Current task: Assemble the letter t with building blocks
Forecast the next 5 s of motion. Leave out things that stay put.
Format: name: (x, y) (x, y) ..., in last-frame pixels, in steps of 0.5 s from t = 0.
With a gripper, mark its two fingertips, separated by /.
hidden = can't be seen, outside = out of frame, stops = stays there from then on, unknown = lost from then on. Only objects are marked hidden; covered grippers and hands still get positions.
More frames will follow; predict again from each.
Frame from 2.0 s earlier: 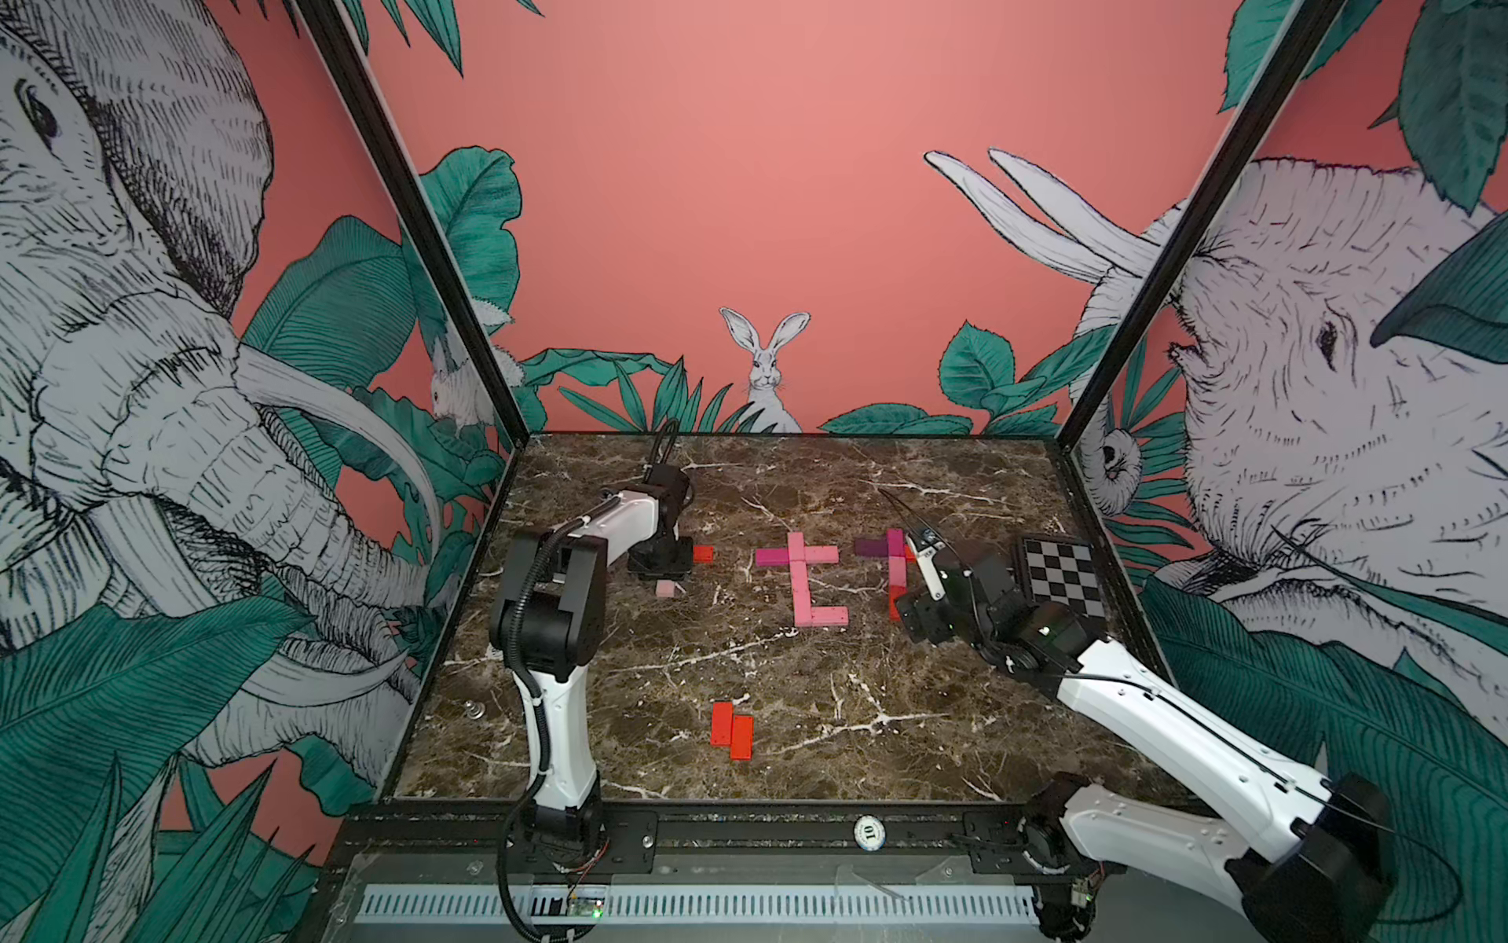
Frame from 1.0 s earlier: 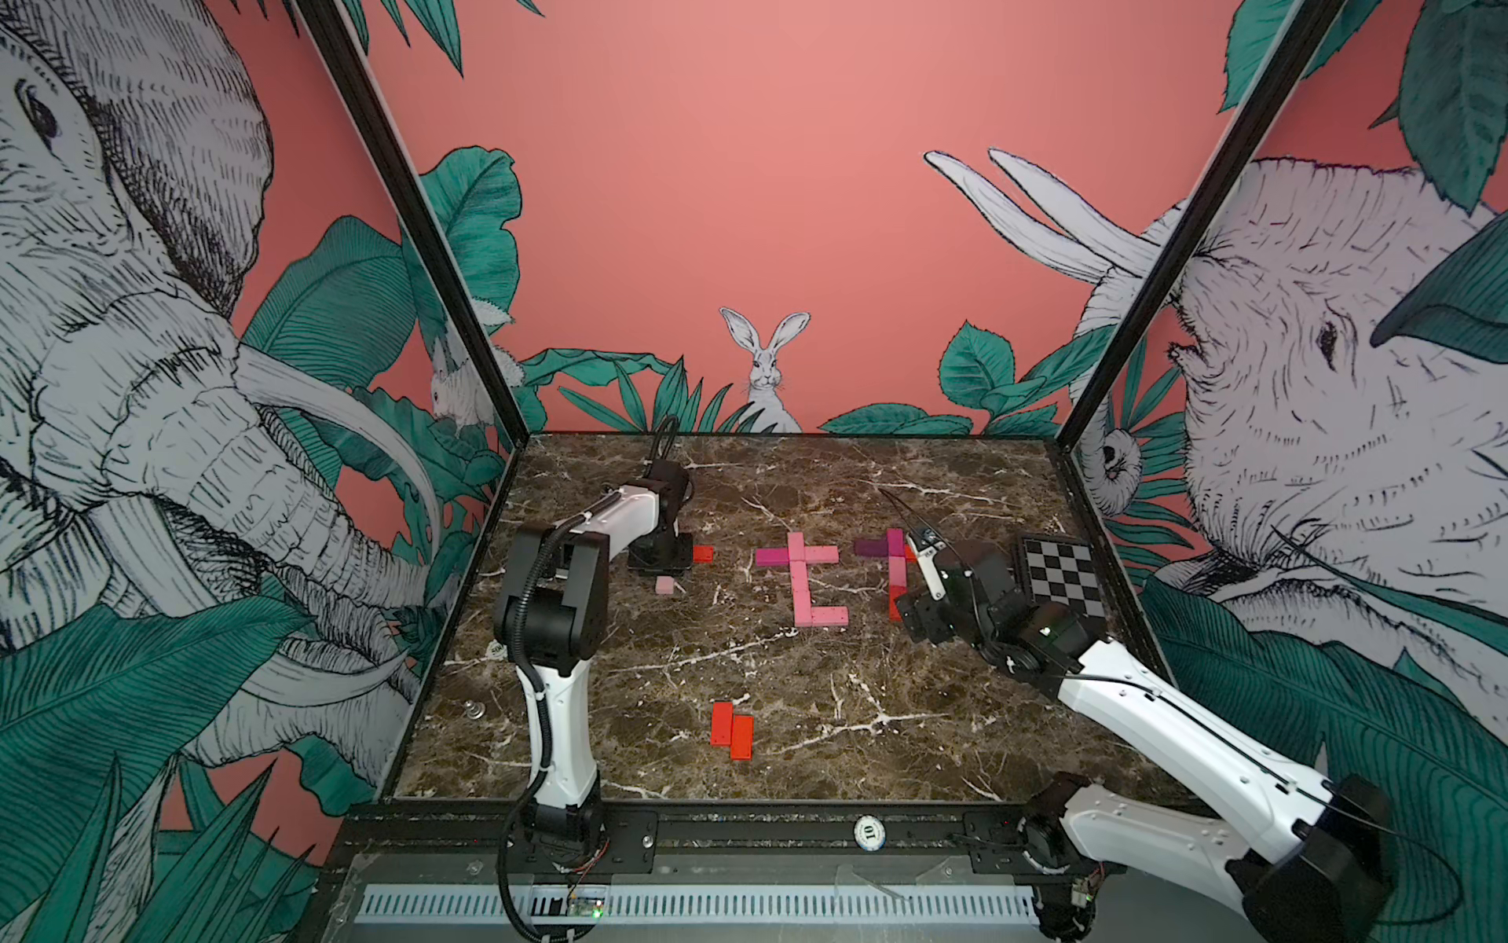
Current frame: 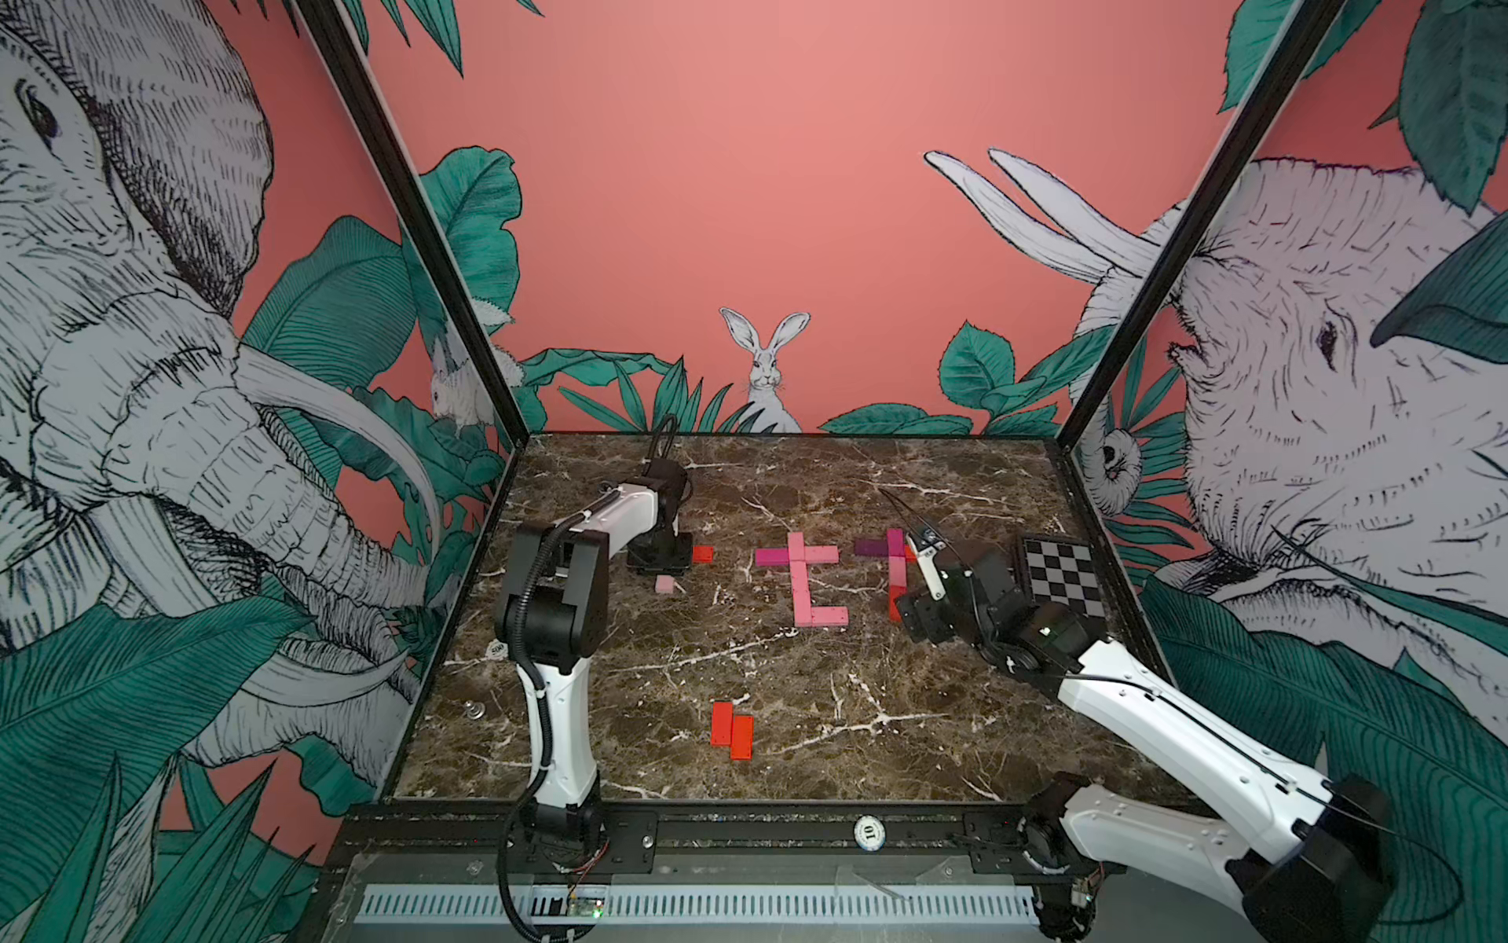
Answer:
robot's left gripper: (658, 574)/(676, 575) (657, 575)/(679, 575) (659, 575)/(679, 575) (660, 575)/(677, 575) (657, 575)/(678, 575) (648, 584)/(692, 584) (660, 633)/(712, 640) (684, 737)/(730, 745) (696, 733)/(733, 738) (711, 725)/(730, 727) (677, 665)/(695, 664)

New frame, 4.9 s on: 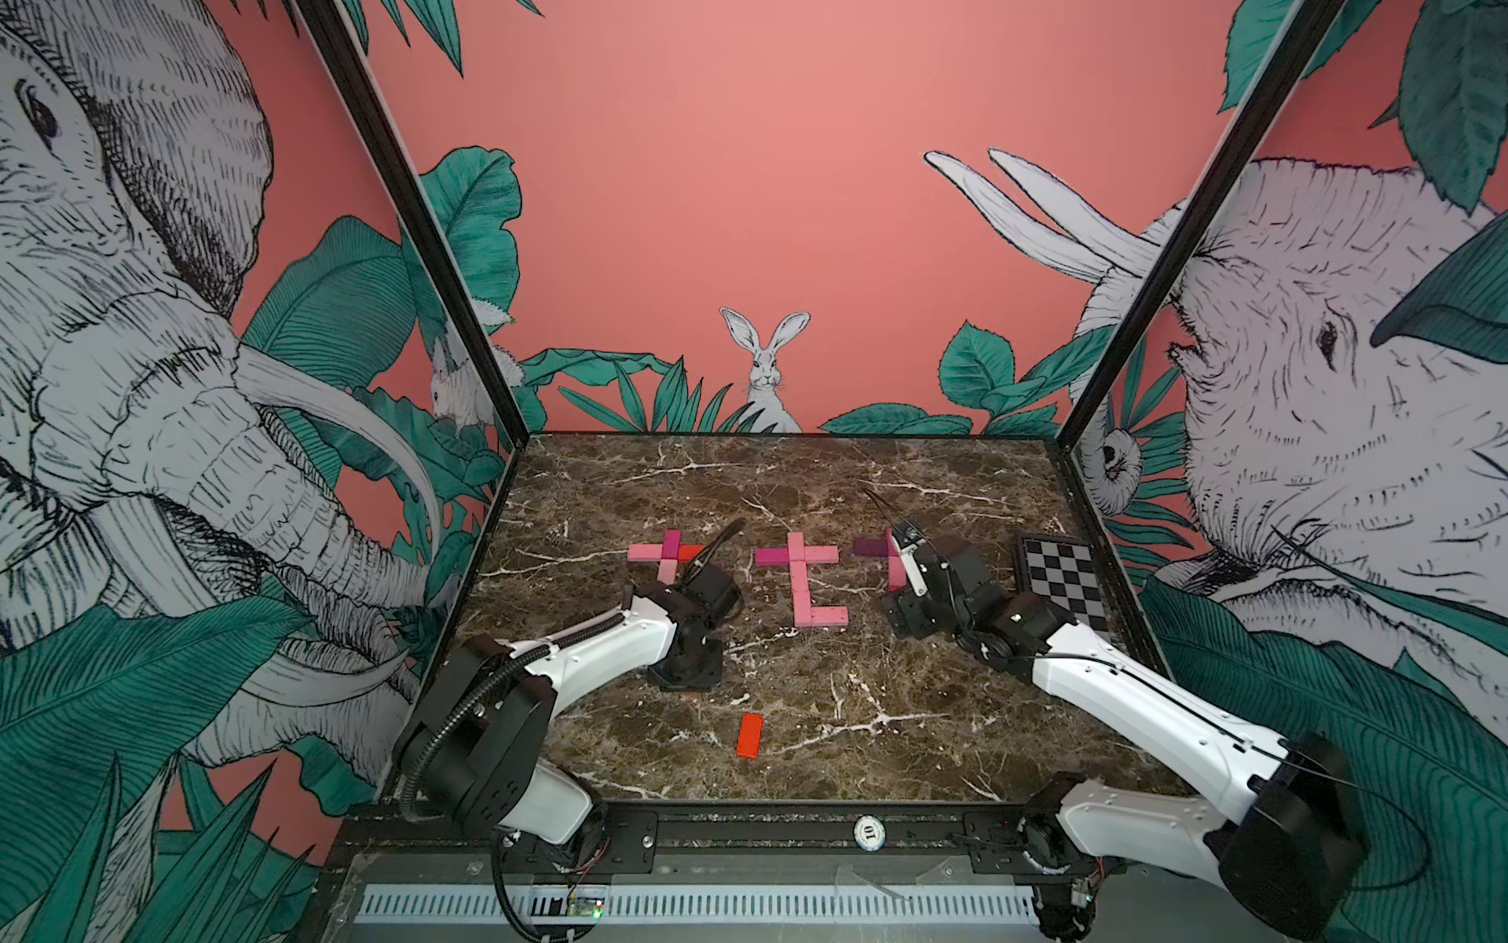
robot's left gripper: (682, 683)/(700, 683) (659, 629)/(676, 628) (655, 624)/(671, 625) stops

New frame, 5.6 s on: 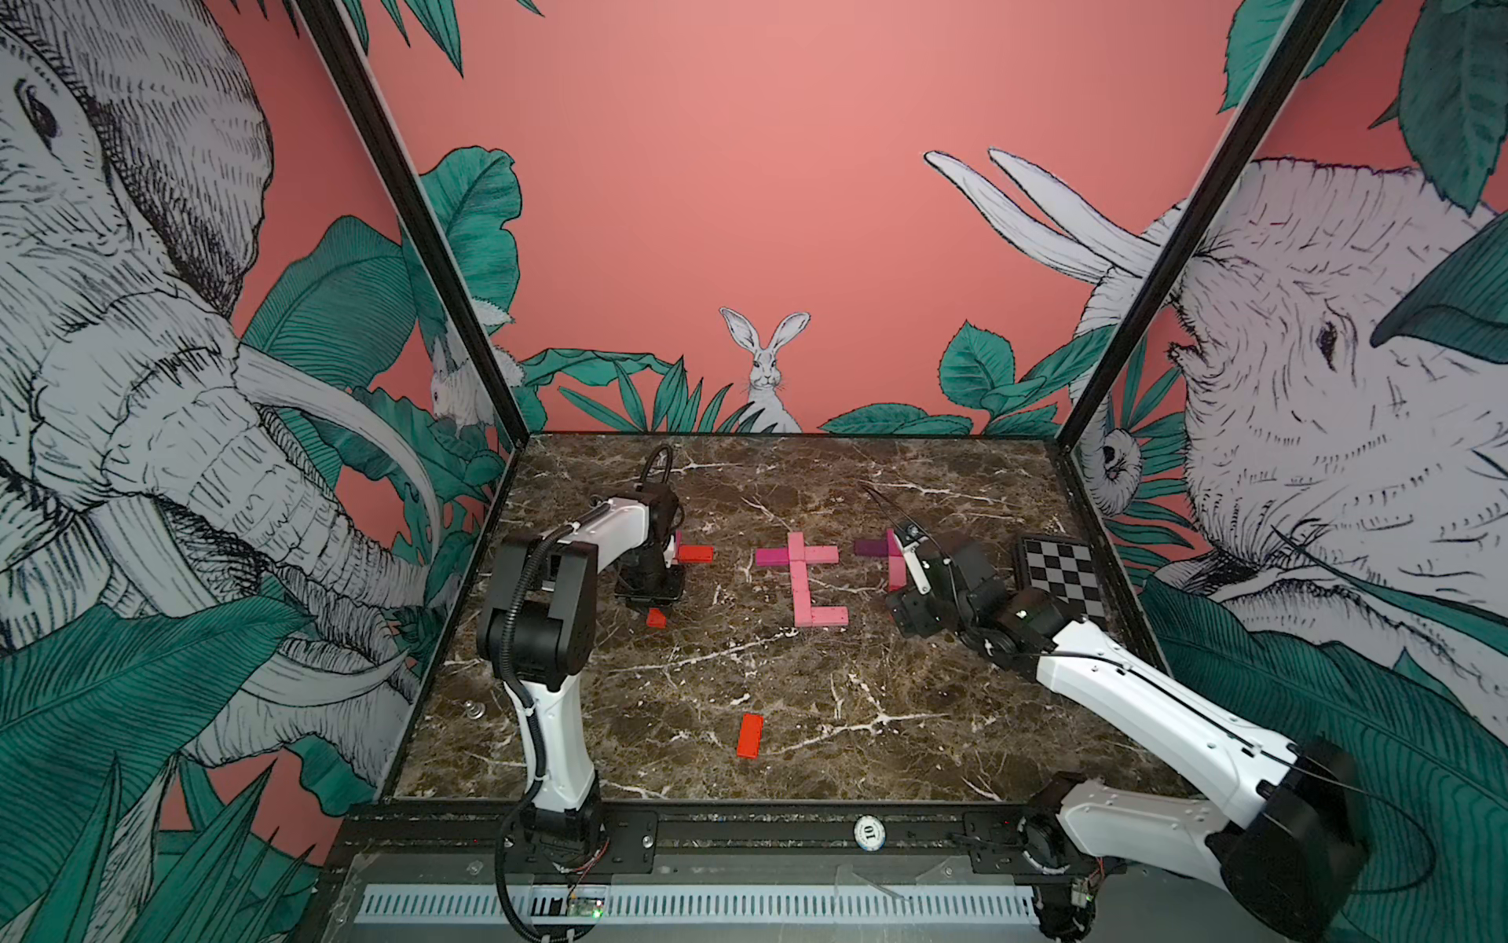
robot's left gripper: (651, 614)/(668, 615) (652, 612)/(669, 614) (652, 612)/(669, 614) (652, 612)/(668, 614) (652, 611)/(668, 612) (652, 610)/(669, 612) (647, 607)/(684, 609) (653, 579)/(698, 588) (712, 640)/(750, 660) (730, 719)/(765, 738) (734, 739)/(758, 750)

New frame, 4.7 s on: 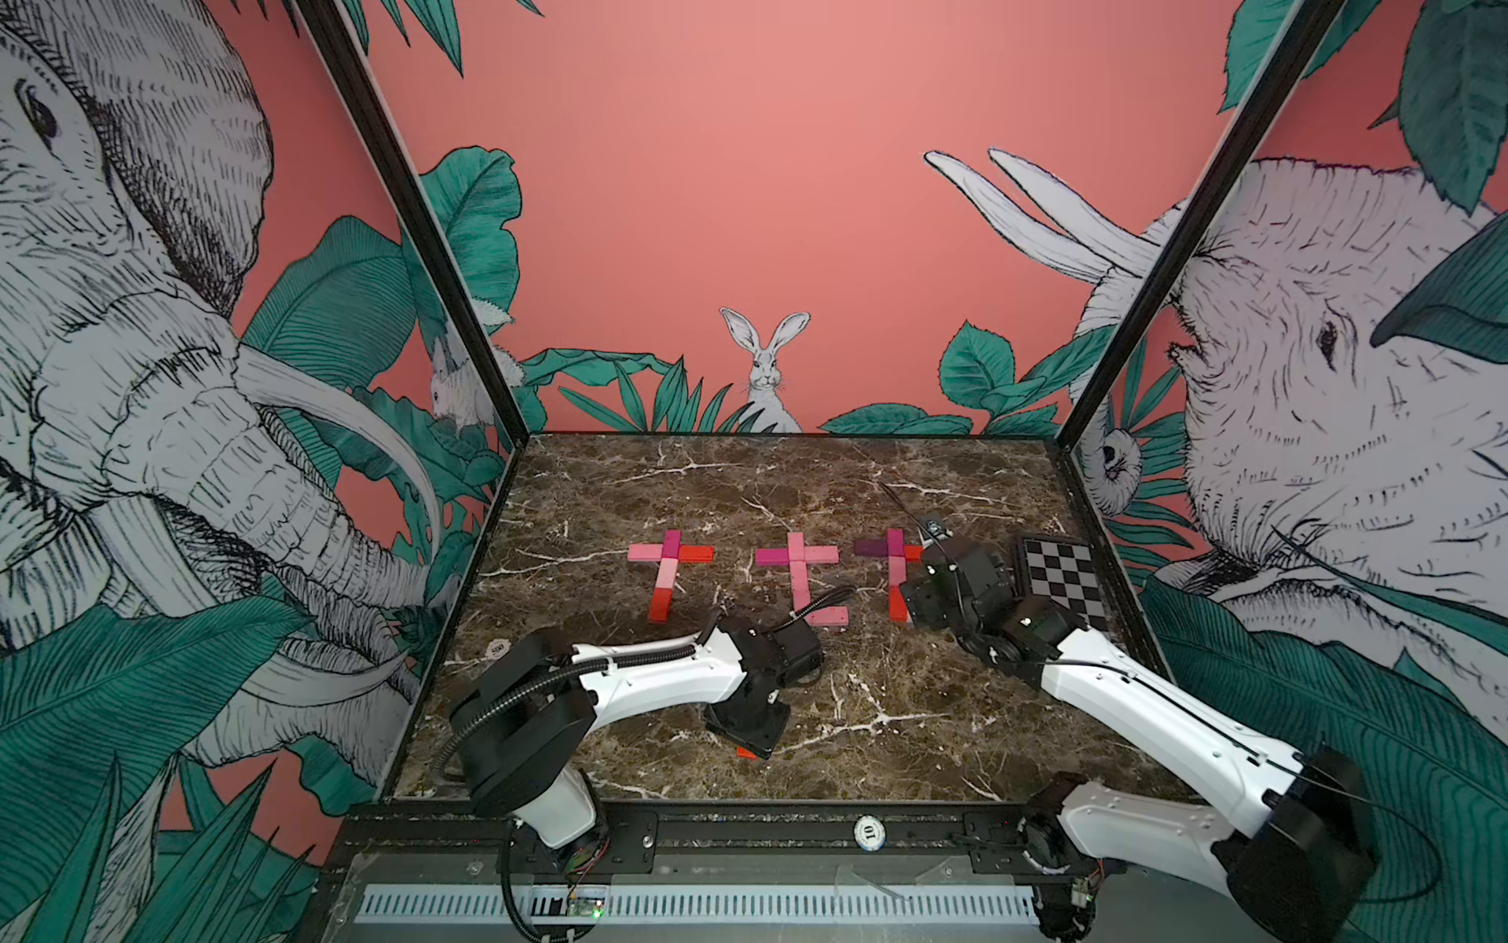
red block: (749, 738) (746, 731) (739, 703) (725, 644) (710, 586) (704, 589) (698, 598) (694, 603) stops
robot's left gripper: (733, 732)/(764, 748) (737, 740)/(755, 748) (737, 683)/(753, 693) (743, 613)/(750, 631) (703, 582)/(708, 599) (705, 589)/(707, 604) (692, 596)/(693, 612) (684, 599)/(685, 615) stops

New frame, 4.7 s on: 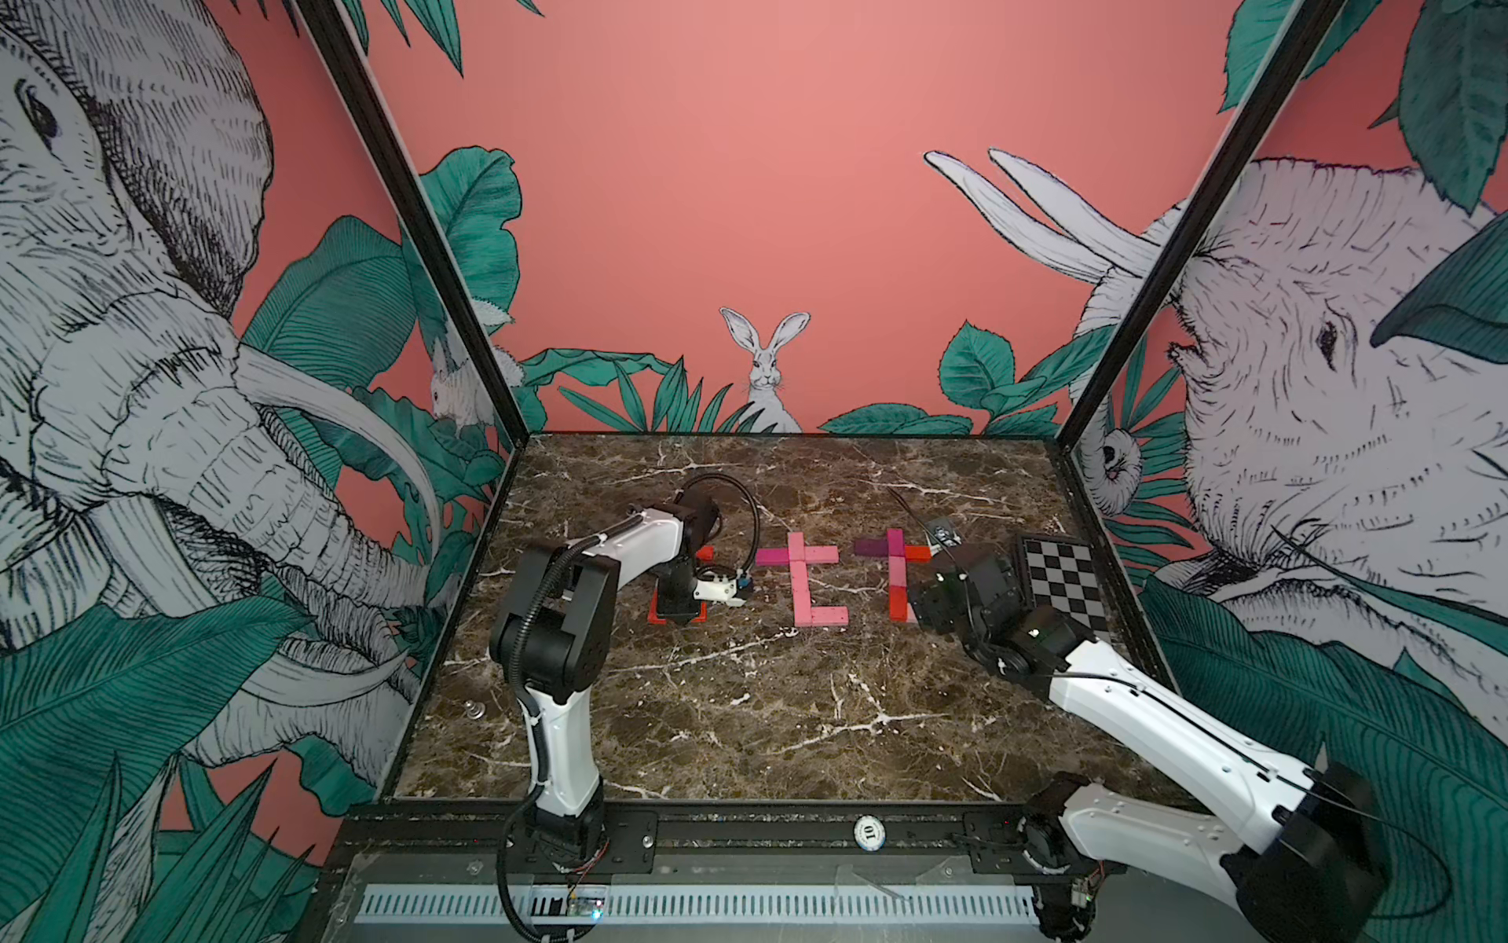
robot's left gripper: (683, 608)/(682, 623) (682, 608)/(681, 624) (679, 608)/(678, 624) (678, 608)/(677, 624) (678, 608)/(677, 624) (680, 590)/(676, 640) (691, 556)/(697, 609) (654, 500)/(690, 545) (575, 525)/(637, 537) (537, 586)/(601, 581) (553, 579)/(613, 577)
robot's right gripper: (923, 584)/(983, 563) (923, 584)/(983, 563) (923, 584)/(983, 563) (924, 584)/(984, 563) (924, 583)/(984, 563) (924, 583)/(984, 563) (924, 583)/(984, 563) (924, 585)/(984, 565) (923, 581)/(984, 560) (950, 543)/(1013, 532) (972, 566)/(1032, 563)

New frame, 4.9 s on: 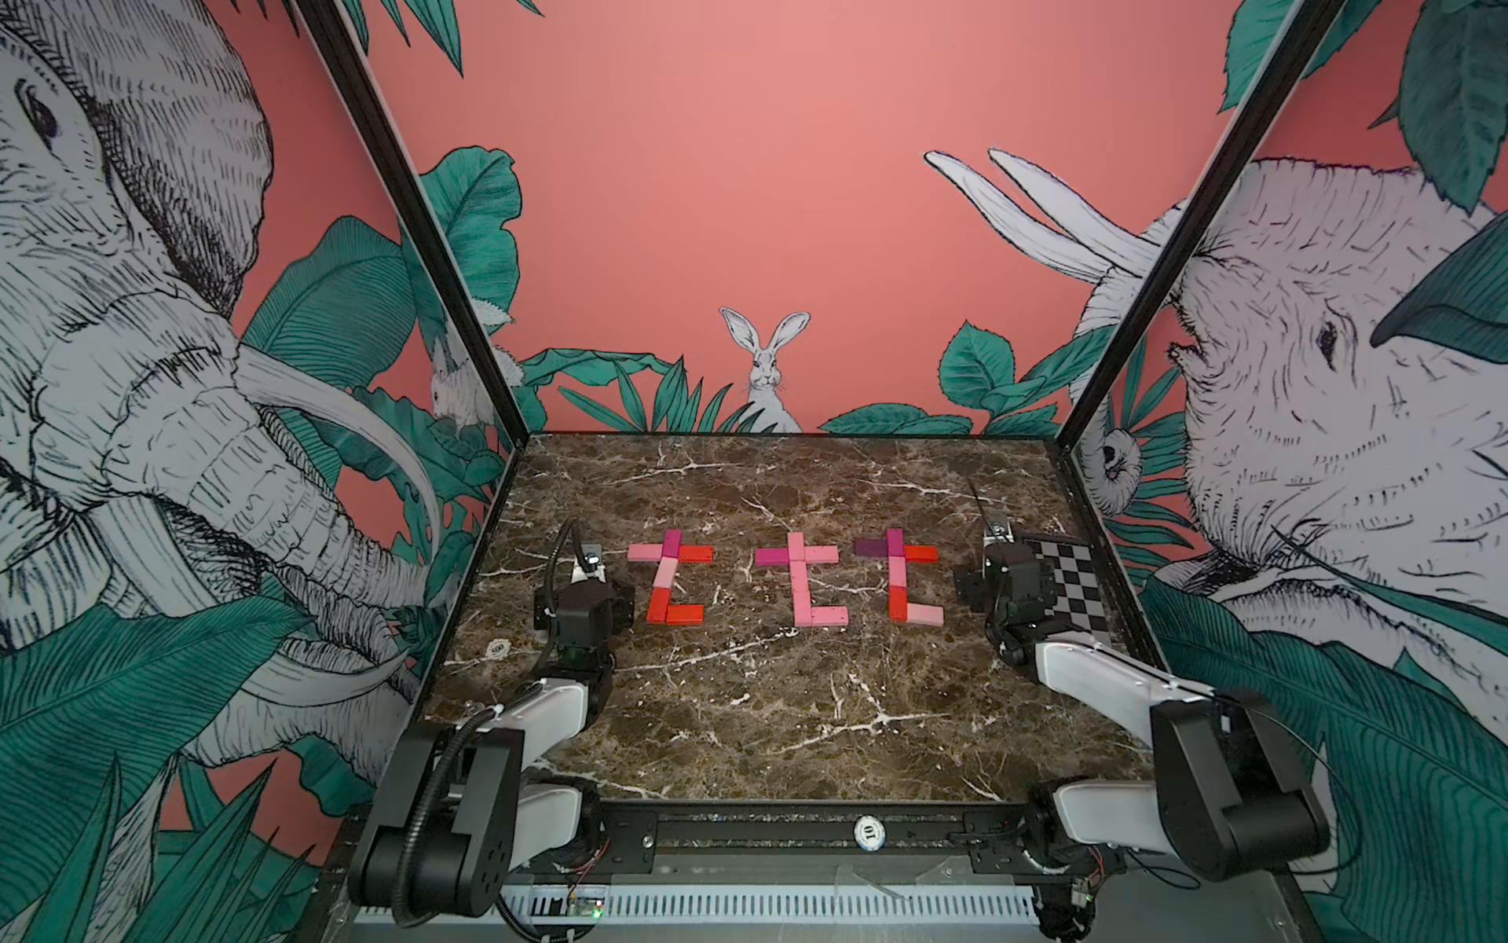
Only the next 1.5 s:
robot's left gripper: (550, 584)/(611, 581) (567, 559)/(626, 561) stops

